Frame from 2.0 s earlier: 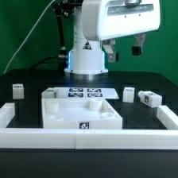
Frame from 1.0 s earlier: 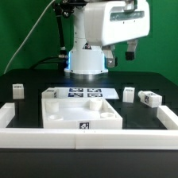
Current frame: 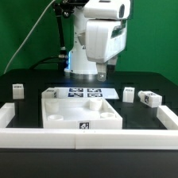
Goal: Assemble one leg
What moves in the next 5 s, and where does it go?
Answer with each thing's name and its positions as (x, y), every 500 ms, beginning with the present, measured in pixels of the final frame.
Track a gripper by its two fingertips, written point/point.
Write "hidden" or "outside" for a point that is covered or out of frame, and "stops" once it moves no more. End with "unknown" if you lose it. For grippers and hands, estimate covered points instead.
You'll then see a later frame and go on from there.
white square tabletop: (79, 113) (79, 113) (79, 113) (79, 113) (79, 113) (79, 113) (76, 113) (85, 113) (127, 115) (129, 116) (131, 117)
gripper: (102, 81)/(107, 75) (89, 88)/(89, 82) (88, 91)/(86, 84) (80, 100)/(77, 93) (80, 109)/(77, 100) (79, 106)/(78, 103) (78, 105)/(78, 104) (90, 105)/(90, 104) (127, 108)/(127, 108) (129, 110)/(129, 109) (130, 112)/(127, 107)

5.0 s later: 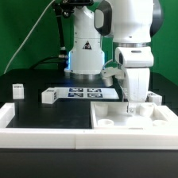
gripper: (130, 112)/(127, 107) (131, 114)/(126, 106) (133, 94)/(132, 88) (130, 92)/(136, 86) (136, 92)/(154, 88) (144, 92)/(165, 90) (145, 93)/(166, 90) (144, 93)/(165, 91) (144, 100)/(164, 98) (143, 102)/(163, 101) (148, 102)/(157, 101)

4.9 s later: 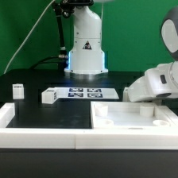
white table leg with marker tags: (150, 99) (150, 99) (149, 71) (148, 69) (146, 68) (147, 73) (149, 77) (154, 80) (159, 84) (160, 89) (162, 93)
gripper: (148, 102)/(157, 101) (149, 101)/(157, 100) (147, 76)/(156, 74) (148, 76)/(158, 75) (144, 68)/(155, 67) (143, 71)/(154, 70) (144, 73)/(155, 72) (153, 78)/(165, 76) (150, 81)/(162, 81) (154, 85)/(166, 84) (157, 85)/(170, 84)

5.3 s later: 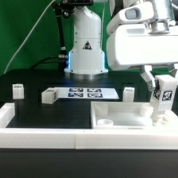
white table leg with marker tags: (163, 96) (163, 99) (163, 103) (163, 106) (163, 106) (163, 106) (163, 106) (164, 106) (164, 105) (163, 105) (162, 105)
gripper: (157, 90)/(170, 89) (158, 93)/(170, 92) (160, 100)/(172, 99) (157, 99)/(170, 99) (149, 101)/(176, 99) (149, 95)/(176, 93) (151, 102)/(176, 98) (154, 100)/outside (157, 99)/(176, 94) (157, 99)/(170, 96) (155, 99)/(169, 98)

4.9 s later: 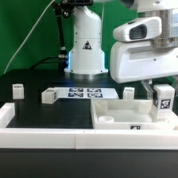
gripper: (155, 99)/(169, 97) (156, 99)/(171, 100) (161, 99)/(175, 101) (146, 101)/outside (157, 98)/outside (156, 100)/(175, 94) (160, 99)/(171, 95) (160, 98)/(170, 96) (156, 98)/(171, 98) (156, 97)/(170, 99) (153, 96)/(173, 100)

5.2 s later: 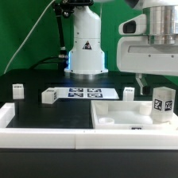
gripper: (150, 95)/outside (150, 96)/outside (152, 98)/outside (159, 97)/(171, 96) (157, 97)/(172, 97) (157, 97)/(171, 99) (158, 96)/(169, 99) (150, 95)/outside (150, 97)/outside (149, 98)/(176, 97) (157, 98)/(170, 97)

